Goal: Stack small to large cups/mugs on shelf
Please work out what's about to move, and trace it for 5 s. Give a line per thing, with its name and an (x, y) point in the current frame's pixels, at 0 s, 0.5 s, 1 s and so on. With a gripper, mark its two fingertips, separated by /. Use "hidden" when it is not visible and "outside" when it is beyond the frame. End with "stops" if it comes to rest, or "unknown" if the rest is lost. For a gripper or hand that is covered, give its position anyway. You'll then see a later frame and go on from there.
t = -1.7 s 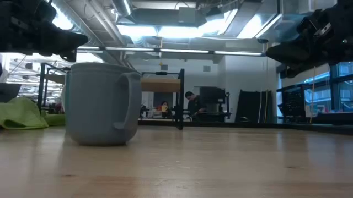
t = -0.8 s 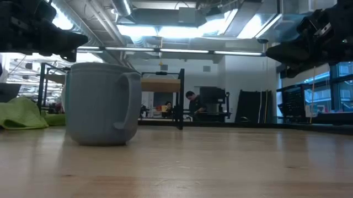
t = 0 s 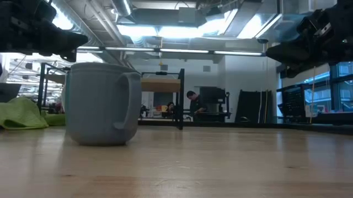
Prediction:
robot's left gripper: (86, 39)/(86, 39) (86, 39)/(86, 39) (86, 39)/(86, 39) (86, 39)/(86, 39) (86, 39)/(86, 39) (86, 39)/(86, 39) (86, 39)/(86, 39) (88, 30)/(88, 30) outside outside (83, 8)/(83, 8)
robot's right gripper: (266, 52)/(264, 54) (266, 52)/(264, 54) (265, 50)/(264, 52) (265, 50)/(264, 53) (265, 50)/(264, 53) (265, 50)/(264, 53) (263, 51)/(262, 54) (266, 27)/(265, 31) (266, 27)/(265, 31) (263, 38)/(262, 42) (262, 16)/(261, 19)

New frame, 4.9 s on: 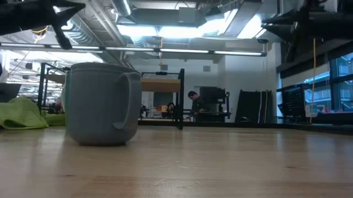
green mug with white handle: (88, 100) (88, 100) (88, 100) (88, 100) (88, 100) (88, 100) (88, 100) (88, 100) (88, 100) (85, 100) (79, 99)
robot's left gripper: (85, 5)/(85, 5) outside outside (80, 25)/(80, 25) (83, 24)/(83, 23) (75, 42)/(71, 37) (73, 58)/(65, 55) (74, 67)/(66, 65) (79, 70)/(70, 68) (76, 82)/(67, 81) (72, 89)/(66, 89)
robot's right gripper: (261, 21)/(261, 25) (264, 3)/(263, 7) (252, 4)/(252, 8) (251, 7)/(251, 10) (244, 13)/(244, 17) (239, 11)/(242, 24) stops

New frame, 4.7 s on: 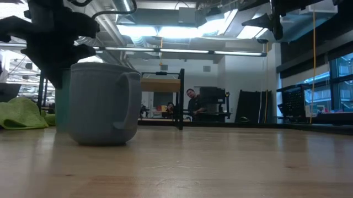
green mug with white handle: (79, 101) (79, 98) (78, 69) (84, 36) (85, 44) (85, 50) (84, 54) (83, 58) (85, 59) stops
robot's left gripper: (70, 89)/(60, 89) (73, 83)/(72, 83) (78, 49)/(77, 48) (94, 23)/(94, 23) (103, 31)/(104, 31) (95, 45)/(96, 45) (95, 47)/(96, 47) (96, 50)/(98, 50) (95, 49)/(99, 49) (97, 40)/(102, 39) (89, 35)/(92, 35)
robot's right gripper: (239, 11)/(242, 25) (239, 16)/(243, 29) (240, 20)/(244, 32) (241, 25)/(246, 37) stops

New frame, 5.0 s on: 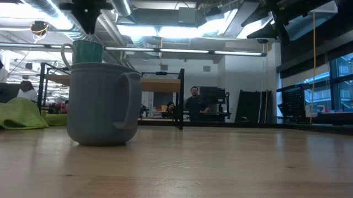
light blue faceted mug: hidden hidden hidden hidden hidden hidden hidden hidden hidden (0, 92) (27, 97)
robot's left gripper: (89, 35)/(92, 35) (97, 29)/(97, 29) (118, 5)/(118, 4) (79, 5)/(77, 2) outside outside outside outside outside outside (19, 90)/(20, 90)
robot's right gripper: (241, 27)/(247, 38) (241, 26)/(246, 37) (226, 9)/(228, 24) (222, 5)/(223, 22) outside/(198, 11) outside/(183, 13) outside/(185, 15) outside/(185, 16) outside/(185, 16) outside/(185, 16) (179, 1)/(186, 19)

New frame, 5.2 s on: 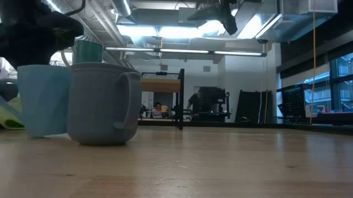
light blue faceted mug: (46, 101) (37, 102) (37, 102) (37, 102) (37, 102) (37, 102) (38, 101) (38, 100) (36, 101) stops
robot's left gripper: (37, 90)/(38, 90) (27, 79)/(34, 78) (21, 51)/(18, 46) (36, 73)/(30, 72) (63, 70)/(57, 68) (68, 72)/(61, 68) (67, 82)/(60, 79) (70, 80)/(62, 77) (68, 77)/(58, 75) (73, 77)/(64, 75) (74, 87)/(64, 86)
robot's right gripper: (179, 1)/(186, 19) (180, 2)/(187, 19) outside/(187, 22) outside/(187, 20) outside/(189, 19) outside/(191, 20) outside/(191, 22) outside/(191, 23) (180, 1)/(190, 25) stops

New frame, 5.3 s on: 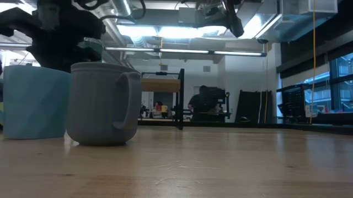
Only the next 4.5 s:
light blue faceted mug: (35, 102) (39, 102) (49, 103) stops
robot's left gripper: (68, 90)/(62, 89) (63, 90)/(62, 90) (50, 92)/(51, 91) (64, 78)/(66, 77) (46, 59)/(41, 58) (46, 40)/(33, 37) (48, 50)/(34, 46) (48, 68)/(34, 66) (38, 84)/(23, 83) (48, 88)/(38, 88)
robot's right gripper: (181, 3)/(191, 27) (181, 5)/(192, 28) (181, 8)/(192, 30) (181, 7)/(192, 29) (181, 6)/(191, 29) outside/(188, 21) stops

